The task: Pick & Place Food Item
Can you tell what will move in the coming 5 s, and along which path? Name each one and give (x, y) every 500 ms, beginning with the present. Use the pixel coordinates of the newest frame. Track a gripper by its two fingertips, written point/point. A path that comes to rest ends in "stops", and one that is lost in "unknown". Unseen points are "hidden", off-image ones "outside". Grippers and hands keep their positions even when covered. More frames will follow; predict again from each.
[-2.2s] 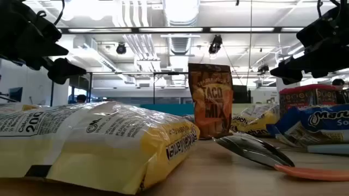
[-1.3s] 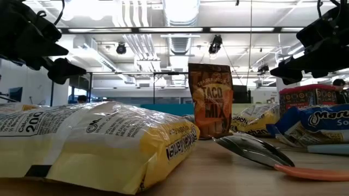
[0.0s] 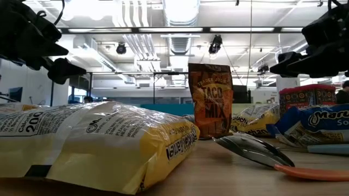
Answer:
taco seasoning mix packet: (211, 101) (211, 101) (211, 101) (211, 101) (211, 101) (211, 101) (211, 101) (211, 101) (211, 101) (209, 101) (204, 98)
robot's left gripper: (85, 73)/(67, 54) (94, 41)/(81, 11) (117, 15)/outside (134, 17)/outside (135, 24)/outside (130, 11)/outside (119, 23)/outside (116, 15)/outside (108, 25)/outside (107, 24)/outside (104, 25)/outside
robot's right gripper: (286, 70)/(270, 72) (273, 18)/(262, 35) outside/(260, 5) outside outside outside outside/(219, 21) (237, 40)/(222, 49) (227, 66)/(214, 72) (220, 82)/(220, 82) (206, 57)/(206, 57)

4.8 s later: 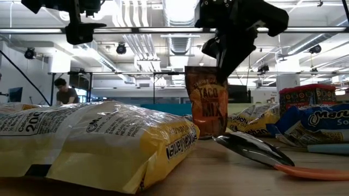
taco seasoning mix packet: (207, 101) (200, 92) (192, 82) (192, 99) (193, 104) (195, 105) (196, 106) stops
robot's right gripper: (219, 80)/(219, 80) (195, 37)/(195, 37) (196, 64)/(196, 64) (198, 92)/(198, 92) (199, 96)/(199, 97) (199, 97)/(199, 97) (199, 98)/(200, 98) (201, 88)/(208, 90) (233, 51)/(243, 58) (271, 60)/(286, 66) (292, 66)/(311, 75)

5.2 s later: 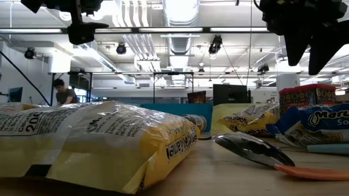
robot's right gripper: (293, 67)/(312, 75) (321, 68)/(338, 70) outside outside outside outside outside outside outside (333, 79)/(335, 79) (281, 70)/(282, 70)

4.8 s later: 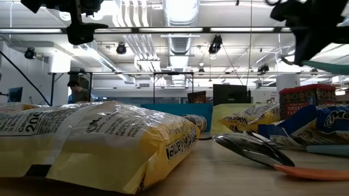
teal-handled utensil: (321, 66) (263, 76) (247, 97) hidden hidden hidden hidden hidden hidden hidden hidden
robot's left gripper: (107, 27)/outside (107, 27)/outside (108, 27)/outside (108, 27)/outside (108, 27)/outside (108, 27)/outside (108, 27)/outside (108, 28)/outside (108, 28)/outside (105, 32)/outside (87, 51)/(96, 15)
robot's right gripper: (295, 66)/(296, 66) (251, 73)/(252, 74) (236, 99)/(237, 100) (254, 119)/(255, 119) (256, 125)/(256, 125) (255, 125)/(257, 125) (248, 124)/(260, 123) (243, 96)/(250, 98) (259, 64)/(263, 71) (259, 49)/(266, 61) (255, 60)/(255, 72)

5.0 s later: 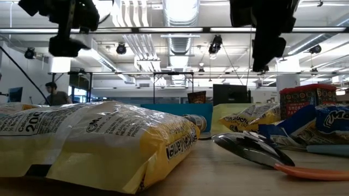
white food packet: (23, 120) (23, 120) (23, 120) (23, 120) (21, 120) (21, 119) (21, 117) (24, 114) (41, 92) (67, 66) (92, 66)
robot's left gripper: (87, 51)/(96, 15) (33, 86)/(59, 65) (16, 97)/(42, 88) outside/(21, 109) outside/(19, 113) outside/(22, 115) (7, 123)/(16, 117) (15, 109)/(16, 109) (53, 65)/(53, 65) (73, 39)/(73, 39) (100, 43)/(100, 43)
robot's right gripper: (255, 60)/(255, 72) (253, 65)/(254, 75) (252, 65)/(252, 75) (252, 66)/(252, 75) (252, 65)/(252, 75) (251, 65)/(252, 75) (251, 65)/(251, 75) (251, 67)/(251, 77) (250, 70)/(250, 79) (247, 71)/(247, 79) (246, 74)/(246, 81)

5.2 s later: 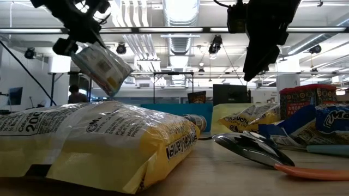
white food packet: (103, 68) (123, 79) (129, 95) (130, 105) (124, 113) stops
robot's left gripper: (105, 49)/(105, 49) (124, 63)/(124, 63) (128, 82)/(128, 82) (125, 95)/(125, 95) (114, 104)/(114, 104) (114, 103)/(114, 103) (112, 104)/(116, 102) (110, 104)/(123, 98) (112, 90)/(127, 81) (101, 74)/(110, 57) (75, 99)/(79, 82)
robot's right gripper: (245, 73)/(246, 81) (240, 73)/(243, 80) (238, 73)/(242, 80) (237, 73)/(241, 80) (237, 73)/(241, 80) (236, 73)/(241, 80) (236, 73)/(241, 80) (236, 73)/(240, 80) (236, 73)/(240, 80) (229, 68)/(234, 76) (228, 69)/(234, 76)

